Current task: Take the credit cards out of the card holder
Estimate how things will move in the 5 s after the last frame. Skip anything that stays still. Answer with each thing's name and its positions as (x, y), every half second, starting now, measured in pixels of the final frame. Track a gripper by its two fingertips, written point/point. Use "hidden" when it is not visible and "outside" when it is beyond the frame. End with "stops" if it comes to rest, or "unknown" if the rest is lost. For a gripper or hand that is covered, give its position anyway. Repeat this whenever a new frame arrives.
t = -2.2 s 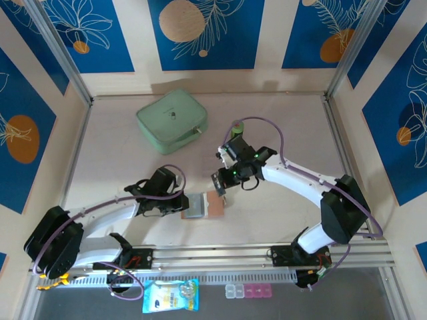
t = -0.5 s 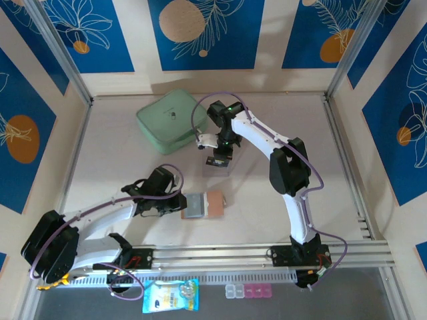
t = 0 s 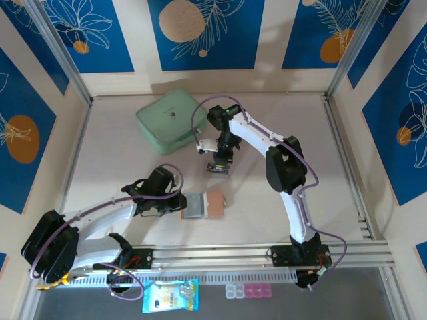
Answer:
robot's right gripper: (220, 166)/(220, 166) (219, 170)/(219, 168) (220, 165)/(220, 163) (220, 163)/(221, 161) (219, 159)/(220, 157) (223, 177)/(225, 176) (224, 175)/(226, 175) (223, 174)/(225, 174) (206, 183)/(207, 183) (193, 198)/(201, 199) (191, 204)/(198, 204)

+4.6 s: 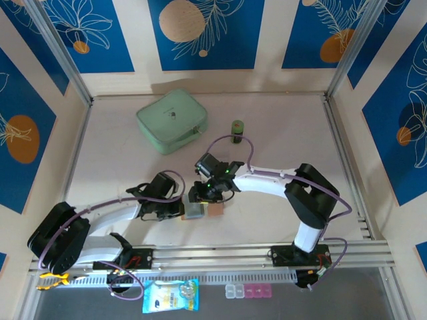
robot's left gripper: (182, 212)/(183, 212) (182, 213)/(182, 213) (182, 213)/(182, 213) (183, 209)/(184, 208) (184, 206)/(189, 204) (189, 205)/(194, 203) (194, 198)/(198, 196) (202, 196)/(210, 193) (206, 198)/(216, 194) (204, 195)/(214, 192) (188, 200)/(194, 197)
robot's right gripper: (193, 200)/(200, 200) (191, 204)/(198, 205) (195, 205)/(201, 205) (197, 205)/(203, 205) (200, 205)/(205, 206) (201, 205)/(206, 206) (206, 198)/(211, 198) (216, 193)/(222, 193) (221, 192)/(227, 193) (219, 194)/(224, 195) (205, 196)/(211, 197)

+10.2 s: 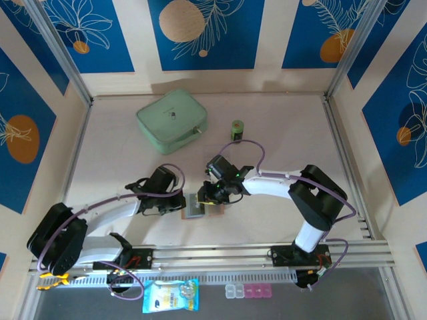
black credit card: (197, 205) (197, 205) (197, 205) (200, 204) (203, 203) (209, 201) (209, 200) (210, 195) (213, 186) (216, 172) (219, 165)
robot's right gripper: (200, 200)/(205, 201) (203, 200)/(207, 201) (202, 203)/(206, 204) (203, 204)/(205, 205) (209, 202)/(210, 202) (213, 199)/(214, 199) (212, 200)/(215, 200) (212, 197)/(214, 197) (215, 185)/(216, 185) (221, 170)/(221, 170) (223, 159)/(223, 159)

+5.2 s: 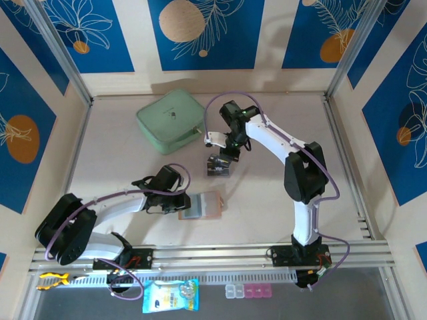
robot's right gripper: (224, 159)/(224, 159) (225, 162)/(225, 160) (224, 162)/(225, 160) (211, 174)/(213, 172) (200, 193)/(201, 192) (193, 199)/(199, 199) (193, 201)/(199, 200) (193, 201)/(199, 201) (194, 202)/(199, 202) (197, 203)/(203, 203) (202, 203)/(207, 203)

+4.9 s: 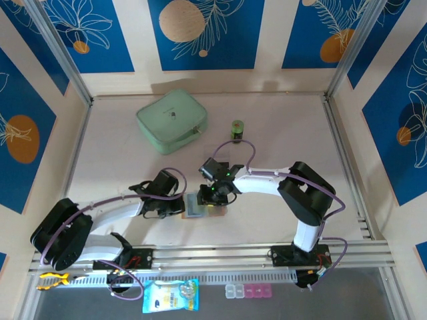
robot's left gripper: (182, 210)/(183, 210) (184, 202)/(188, 201) (190, 202)/(195, 200) (194, 201)/(198, 199) (201, 197)/(209, 194) (209, 199)/(219, 195) (208, 197)/(218, 193) (192, 198)/(200, 194) (187, 203)/(191, 201) (187, 206)/(189, 205) (186, 207)/(188, 206)
robot's right gripper: (202, 203)/(207, 203) (202, 204)/(208, 204) (203, 204)/(208, 204) (205, 202)/(210, 203) (213, 193)/(219, 194) (225, 192)/(230, 192) (226, 193)/(231, 194) (215, 193)/(220, 194) (205, 196)/(210, 196) (201, 199)/(206, 199) (199, 202)/(204, 202)

